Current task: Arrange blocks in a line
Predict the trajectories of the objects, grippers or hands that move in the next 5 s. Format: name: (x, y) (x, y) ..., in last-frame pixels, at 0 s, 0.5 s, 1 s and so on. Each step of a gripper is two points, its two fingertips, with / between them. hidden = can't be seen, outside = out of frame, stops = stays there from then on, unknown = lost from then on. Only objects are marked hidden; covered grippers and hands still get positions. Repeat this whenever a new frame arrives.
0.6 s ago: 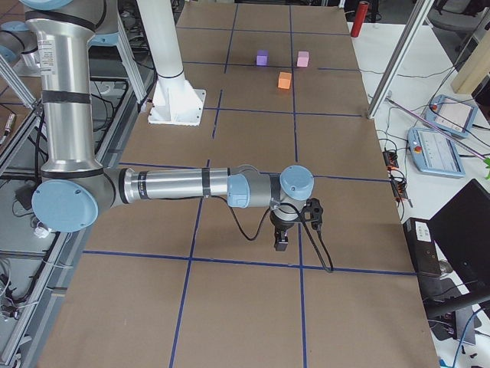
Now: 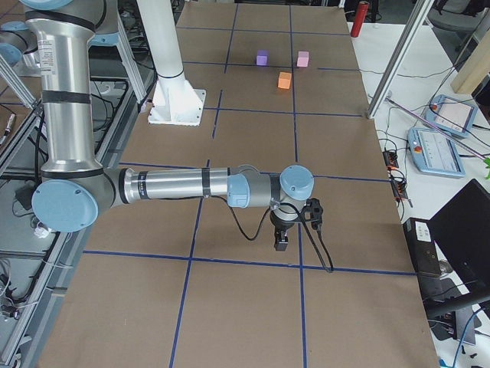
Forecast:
orange block: (285, 81) (285, 81) (285, 81) (285, 81) (285, 81) (285, 81) (284, 81) (284, 73) (284, 62) (283, 58) (282, 58)
right gripper: outside outside outside (284, 65)/(284, 61) (286, 76)/(286, 72) (285, 82)/(285, 77) (282, 84)/(282, 79) (281, 77)/(281, 72) (281, 64)/(282, 59) (280, 61)/(281, 56) (286, 48)/(286, 44)

